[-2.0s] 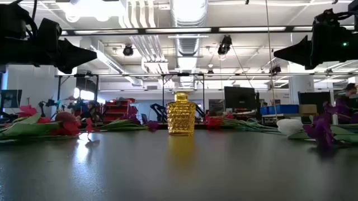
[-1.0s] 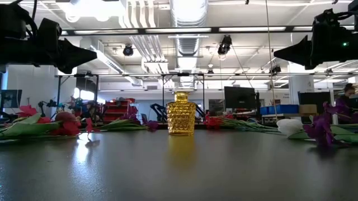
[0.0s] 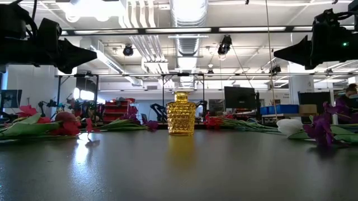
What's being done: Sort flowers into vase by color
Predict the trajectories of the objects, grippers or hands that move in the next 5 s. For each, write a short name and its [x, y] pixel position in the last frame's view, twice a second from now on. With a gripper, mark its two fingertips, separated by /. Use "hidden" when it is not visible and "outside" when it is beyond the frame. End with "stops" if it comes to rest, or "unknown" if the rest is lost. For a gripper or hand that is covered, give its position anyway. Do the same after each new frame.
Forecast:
blue and white tulip: [109, 125] [109, 125] [109, 125] [109, 125] [109, 125] [109, 125] [109, 125] [109, 125] [109, 119] [114, 87] [131, 45]
left gripper: [97, 55]/[97, 55] [97, 55]/[97, 55] [97, 45]/[97, 45] [100, 50]/[100, 50] [109, 69]/[109, 69] [107, 101]/[106, 99] [104, 122]/[100, 118] [102, 125]/[99, 122] [101, 121]/[100, 120] [110, 88]/[109, 87] [135, 37]/[133, 37]
right gripper: [274, 54]/[274, 54] [274, 54]/[274, 54] [274, 54]/[274, 54] [274, 54]/[274, 54] [274, 54]/[274, 54] [274, 50]/[274, 50] [274, 46]/[274, 46] stops

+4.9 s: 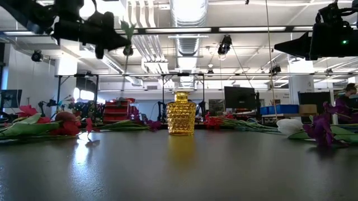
blue and white tulip: [127, 50] [151, 27] [178, 20] [179, 39] [179, 53] [179, 60] [189, 67] [196, 65] stops
left gripper: [130, 42]/[129, 42] [153, 16]/[152, 16] [177, 8]/[176, 8] [181, 30]/[179, 30] [181, 46]/[180, 46] [180, 53]/[179, 52] [183, 59]/[181, 56] [177, 53]/[175, 49] [154, 54]/[152, 52] [144, 55]/[143, 53] [143, 56]/[142, 54]
right gripper: [274, 46]/[274, 46] [274, 46]/[274, 46] [274, 46]/[274, 46] [274, 46]/[274, 46] [274, 46]/[274, 46] [274, 46]/[274, 46] [274, 47]/[274, 47] [272, 55]/[273, 55] [267, 81]/[273, 80] [265, 102]/[273, 101] [263, 118]/[272, 118]

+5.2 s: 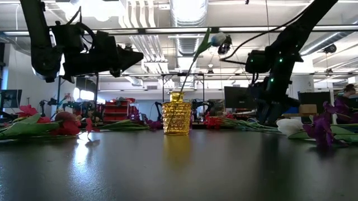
purple glass vase: [183, 118] [183, 118] [183, 118] [183, 118] [183, 118] [183, 118] [183, 118] [186, 118] [189, 118] [192, 118] [192, 118]
dark pink tulip: [252, 123] [252, 123] [253, 120] [242, 82] [213, 67] [190, 54] [183, 62] [181, 67] [180, 72] [179, 76] [174, 77]
right gripper: [261, 124]/[270, 124] [262, 126]/[266, 126] [265, 123]/[266, 123] [239, 78]/[241, 79] [212, 64]/[213, 65] [189, 50]/[190, 51] [183, 60]/[184, 61] [180, 66]/[181, 67] [180, 70]/[181, 71] [179, 73]/[181, 74] [179, 71]/[181, 75]

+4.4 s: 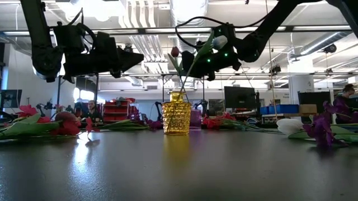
dark pink tulip: [180, 75] [175, 77] [170, 78] stops
purple flower bunch: [337, 124] [337, 124] [337, 124] [337, 124] [337, 124] [337, 124] [337, 124] [337, 124] [337, 124] [337, 124] [337, 115]
right gripper: [180, 73]/[181, 74] [179, 71]/[181, 74] [178, 69]/[181, 75] [190, 63]/[193, 66] [215, 70]/[218, 71] [235, 86]/[240, 87] [242, 97]/[252, 98] [259, 98]/[272, 100] [311, 42]/[318, 44] outside outside

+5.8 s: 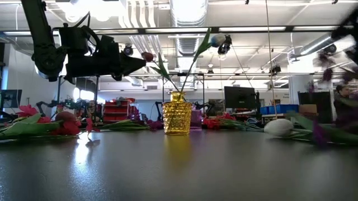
purple flower bunch: [339, 96] [299, 63] [259, 30] [234, 32] [214, 42] [194, 53] [189, 59] [187, 65] [181, 69] [175, 73] [171, 77]
right gripper: outside outside [253, 41]/[255, 41] [236, 47]/[238, 48] [216, 55]/[217, 56] [195, 63]/[197, 64] [190, 70]/[192, 71] [191, 74]/[192, 75] [198, 71]/[201, 73] [206, 68]/[210, 70] [213, 67]/[218, 69]

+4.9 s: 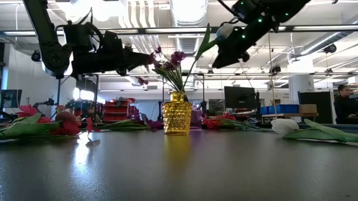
purple flower bunch: [124, 123] [124, 123] [124, 123] [124, 123] [124, 123] [123, 117] [114, 86] [105, 39] [120, 12] [158, 9] [185, 11]
left gripper: [152, 59]/[151, 58] [131, 75]/[131, 73] [110, 92]/[110, 89] [106, 117]/[97, 110] [110, 130]/[101, 124] [108, 122]/[105, 120] [101, 93]/[100, 91] [97, 64]/[96, 63] outside outside [192, 0]/[191, 0]
right gripper: [212, 66]/[217, 68] [217, 72]/[221, 74] [222, 79]/[224, 80] [220, 78]/[222, 80] [220, 80]/[223, 81] [221, 81]/[223, 82] [222, 81]/[224, 83] [225, 75]/[228, 76] [229, 63]/[231, 65] [222, 48]/[224, 51] [204, 20]/[206, 25]

